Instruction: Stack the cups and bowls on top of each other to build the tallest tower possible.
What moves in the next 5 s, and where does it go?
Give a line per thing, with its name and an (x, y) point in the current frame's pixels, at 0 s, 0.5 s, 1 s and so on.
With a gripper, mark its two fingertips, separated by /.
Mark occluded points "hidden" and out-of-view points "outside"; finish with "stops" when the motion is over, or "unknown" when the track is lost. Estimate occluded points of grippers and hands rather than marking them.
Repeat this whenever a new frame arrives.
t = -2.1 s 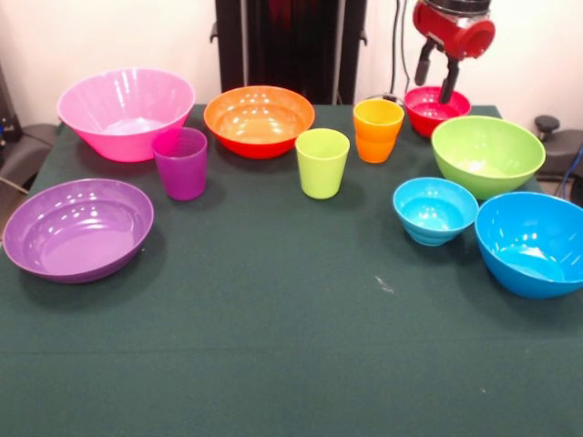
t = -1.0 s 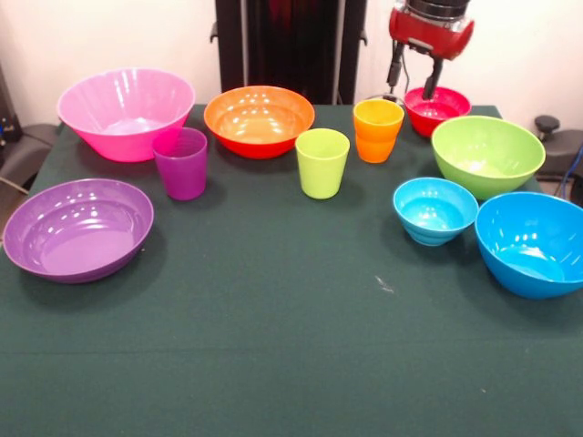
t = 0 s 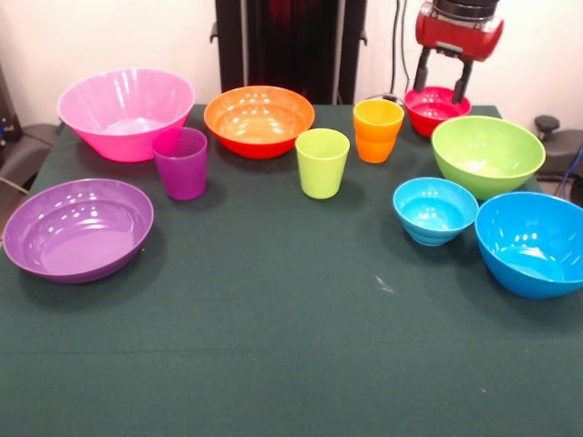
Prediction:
gripper: (454, 103)/(426, 94) (465, 102)/(436, 94) (455, 108)/(426, 100) (448, 117)/(418, 109) (455, 123)/(425, 116) (464, 124)/(433, 118) (465, 124)/(434, 118) (466, 123)/(435, 117) (467, 123)/(436, 117) (469, 122)/(438, 117) (464, 126)/(433, 120)

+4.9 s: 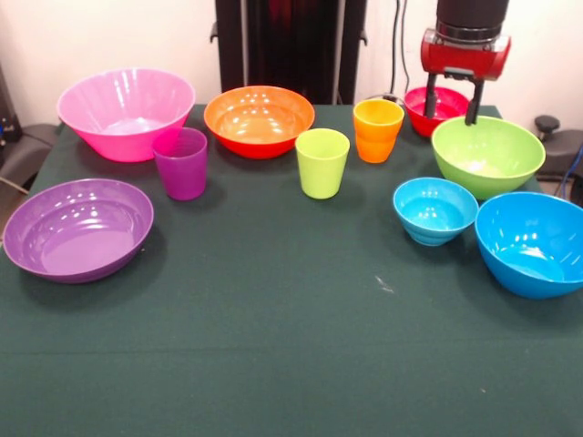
gripper: (467, 124)/(437, 119) (452, 128)/(422, 122) (439, 128)/(409, 122) (439, 128)/(409, 122) (451, 126)/(420, 121) (477, 126)/(445, 122) (462, 130)/(430, 126) (466, 130)/(434, 125) (465, 128)/(433, 123) (470, 129)/(438, 124) (470, 131)/(437, 126)

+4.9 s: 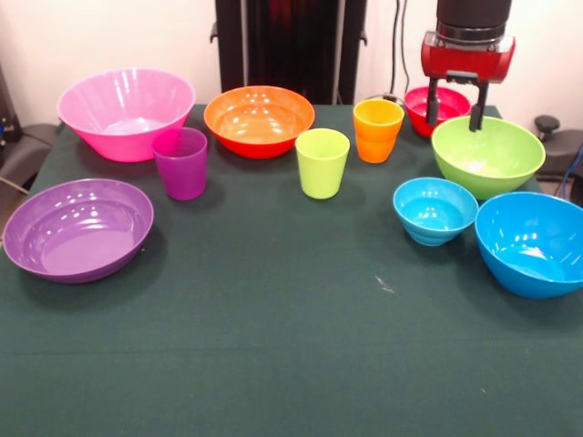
gripper: (471, 130)/(438, 126) (469, 131)/(437, 126) (472, 131)/(440, 127) (465, 134)/(432, 130) (455, 135)/(422, 132) (455, 134)/(422, 132) (472, 133)/(439, 133) (487, 127)/(454, 127) (490, 124)/(457, 124) (503, 123)/(469, 124) (496, 125)/(462, 126)

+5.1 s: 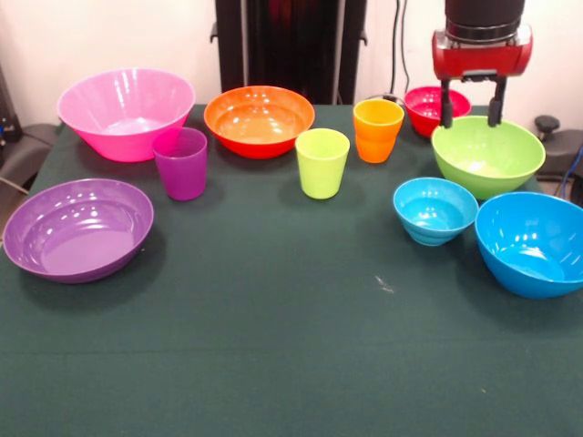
gripper: (490, 126)/(455, 127) (476, 129)/(440, 131) (452, 136)/(418, 139) (433, 144)/(401, 148) (427, 131)/(396, 135) (428, 105)/(399, 110) (445, 91)/(418, 97) (461, 86)/(435, 93) (467, 83)/(441, 90) (450, 82)/(423, 86) (439, 83)/(410, 86)

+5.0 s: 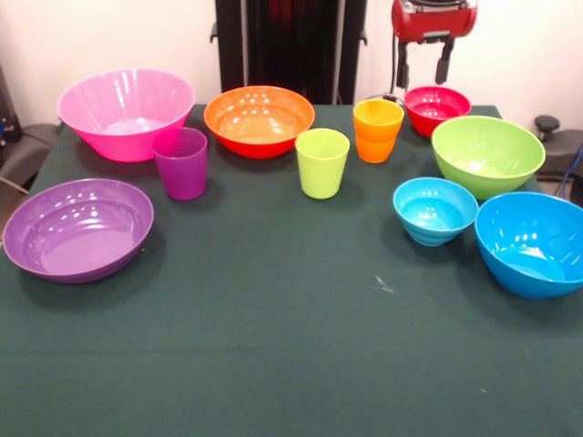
gripper: (438, 83)/(410, 86) (438, 82)/(409, 83) (450, 77)/(421, 78) (459, 74)/(429, 74) (461, 74)/(431, 74) (466, 78)/(436, 79) (482, 97)/(449, 98) (489, 111)/(456, 112) (480, 114)/(446, 114) (471, 121)/(439, 121) (466, 134)/(435, 134)

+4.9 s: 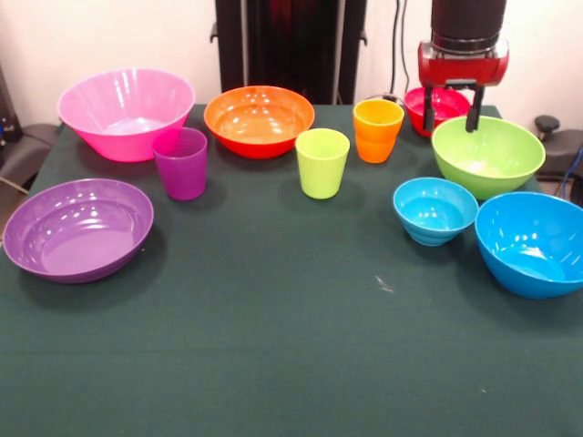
gripper: (469, 130)/(436, 130) (462, 141)/(431, 141) (454, 144)/(425, 145) (446, 146)/(418, 147) (441, 147)/(413, 147) (442, 147)/(414, 148) (454, 148)/(426, 149) (472, 149)/(444, 152) (465, 153)/(437, 156) (447, 151)/(420, 153) (444, 150)/(418, 153)

